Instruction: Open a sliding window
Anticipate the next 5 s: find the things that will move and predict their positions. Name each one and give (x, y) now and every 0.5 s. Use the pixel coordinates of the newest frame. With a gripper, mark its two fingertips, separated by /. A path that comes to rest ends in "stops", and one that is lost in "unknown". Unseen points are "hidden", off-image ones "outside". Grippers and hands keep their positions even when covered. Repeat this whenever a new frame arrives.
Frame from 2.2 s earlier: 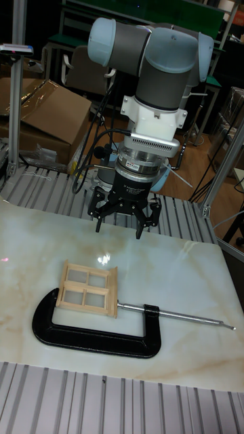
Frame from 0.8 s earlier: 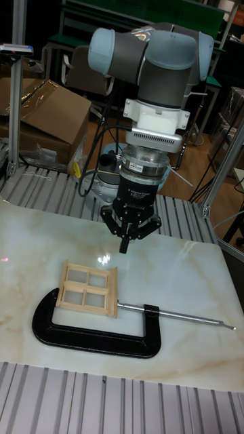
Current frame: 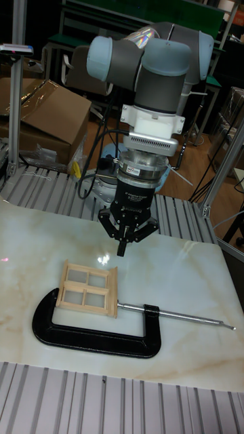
black two-finger gripper: (119, 256)/(122, 256) (114, 259)/(117, 259) (113, 261)/(116, 261) (113, 262)/(116, 262) (105, 262)/(108, 263) (100, 261)/(103, 262) (95, 260)/(98, 261) (94, 257)/(97, 258) (92, 252)/(95, 253) (90, 250)/(93, 251) (88, 250)/(90, 250)

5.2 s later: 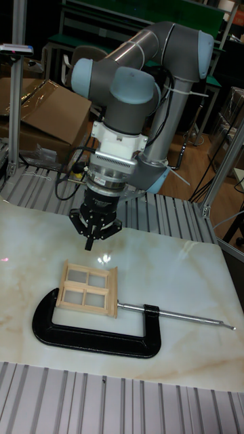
black two-finger gripper: (87, 249)/(89, 250) (78, 262)/(81, 263) (77, 272)/(80, 273) (78, 275)/(81, 276) (79, 277)/(82, 278) (81, 278)/(83, 279) (79, 277)/(82, 278) (81, 275)/(83, 276) (82, 273)/(85, 274) stops

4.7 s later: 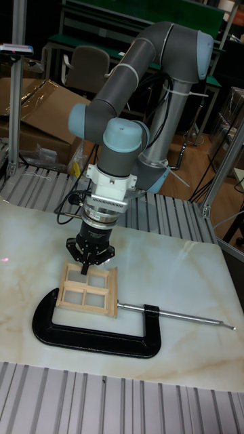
wooden sliding window sash: (77, 276) (78, 276) (78, 276) (78, 277) (78, 277) (80, 277) (81, 277) (81, 277) (81, 277) (82, 277) (84, 278)
black two-finger gripper: (82, 274)/(85, 275) (82, 274)/(85, 275) (83, 275)/(85, 275) (83, 275)/(86, 276) (84, 276)/(87, 277) (87, 277)/(89, 278) (88, 278)/(91, 278) (88, 277)/(90, 278) (87, 277)/(90, 278) (88, 278)/(91, 278) (90, 278)/(92, 279)

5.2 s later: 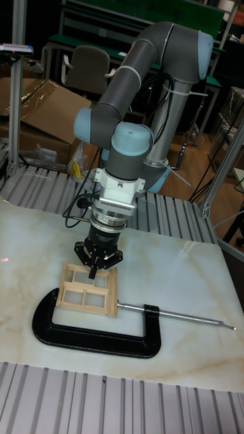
wooden sliding window sash: (84, 278) (86, 278) (88, 278) (90, 279) (92, 279) (95, 279) (97, 280) stops
black two-finger gripper: (90, 278)/(93, 279) (92, 278)/(95, 279) (94, 279)/(97, 280) (96, 280)/(99, 280) (99, 280)/(101, 281) (101, 281)/(104, 282) (104, 281)/(106, 282) (104, 281)/(107, 282) (102, 278)/(104, 279) (103, 275)/(106, 276) (104, 271)/(107, 272)

